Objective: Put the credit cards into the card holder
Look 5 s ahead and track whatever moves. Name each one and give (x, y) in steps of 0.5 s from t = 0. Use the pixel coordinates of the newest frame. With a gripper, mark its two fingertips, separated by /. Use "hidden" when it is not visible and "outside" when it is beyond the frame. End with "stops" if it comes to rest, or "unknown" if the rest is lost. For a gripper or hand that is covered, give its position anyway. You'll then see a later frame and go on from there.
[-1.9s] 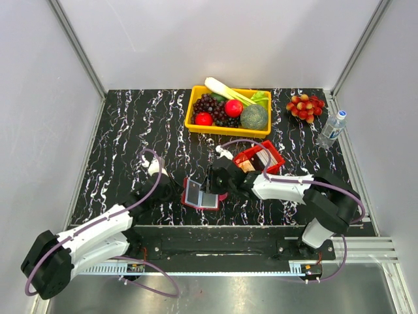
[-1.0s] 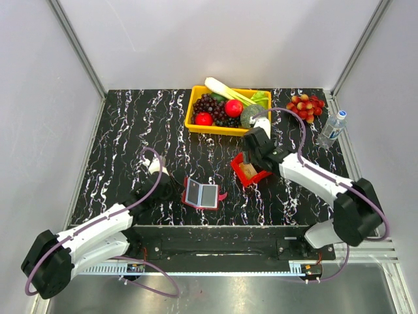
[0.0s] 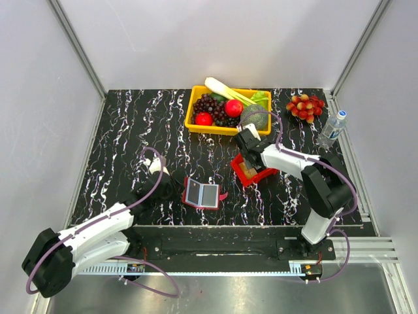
red bin of cards: (256, 166) (257, 165) (259, 163) (263, 159) stops
black credit card: (257, 166) (257, 166) hidden hidden hidden (256, 159) (231, 172) (201, 187) (198, 186) (195, 185) (194, 185)
right gripper: (250, 167)/(258, 171) (253, 167)/(259, 171) (255, 166)/(260, 170) (257, 164)/(262, 167) (257, 164)/(262, 167) (255, 161)/(260, 163) (230, 171)/(233, 173) (202, 184)/(204, 188) (198, 184)/(200, 187) (194, 183)/(196, 187) (193, 184)/(196, 187)

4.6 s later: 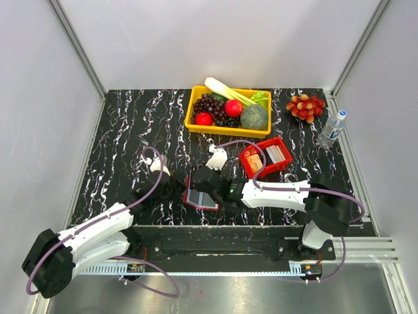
black credit card: (194, 184) (194, 185) (198, 187) (205, 187) (206, 195) (207, 196) (206, 192) (203, 196) (205, 196) (200, 196) (196, 196)
left gripper: (187, 186)/(185, 190) (187, 186)/(185, 190) (187, 186)/(185, 190) (186, 187)/(184, 191) (183, 192)/(181, 197) stops
right gripper: (193, 183)/(195, 186) (193, 184)/(196, 187) (197, 186)/(200, 189) (203, 185)/(205, 189) (207, 192)/(210, 196) (208, 192)/(212, 195) (208, 188)/(211, 191) (204, 193)/(208, 196) (206, 194)/(210, 197) (202, 193)/(206, 196) (198, 194)/(203, 196)

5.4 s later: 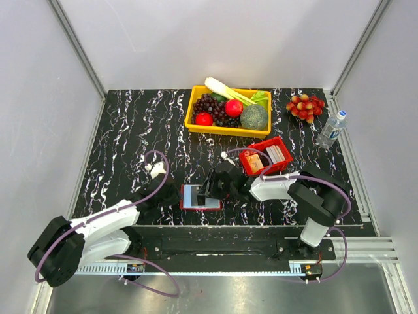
right gripper: (199, 193)/(206, 196) (192, 194)/(199, 197) (196, 193)/(201, 196) (194, 194)/(200, 197) (191, 194)/(198, 198) (197, 188)/(203, 192) (230, 166)/(237, 170) (258, 157)/(267, 162) (262, 159)/(269, 163) stops

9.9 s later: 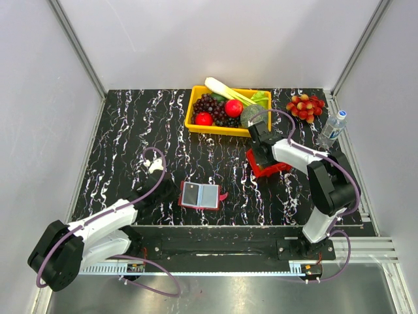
black credit card: hidden hidden (269, 167) (270, 167) (270, 166) (266, 161) (222, 177) (192, 184) stops
right gripper: (262, 165)/(270, 166) (261, 170)/(270, 170) (264, 171)/(272, 171) (261, 168)/(271, 168) (264, 166)/(271, 166) (264, 158)/(269, 161) (223, 173)/(226, 176) (193, 180)/(196, 183) stops

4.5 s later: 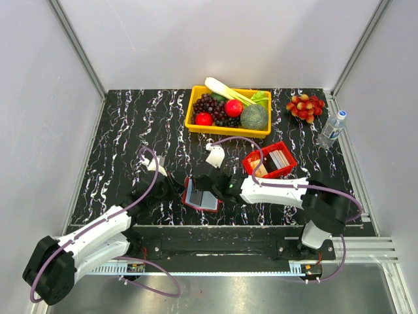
right gripper: (194, 183)/(197, 186) (193, 183)/(196, 186) (188, 183)/(191, 186) (183, 185)/(187, 189) (183, 187)/(187, 190) (183, 186)/(187, 189) (183, 185)/(187, 188) (182, 187)/(185, 190) (179, 189)/(183, 192) (181, 191)/(185, 195) (183, 188)/(187, 192)

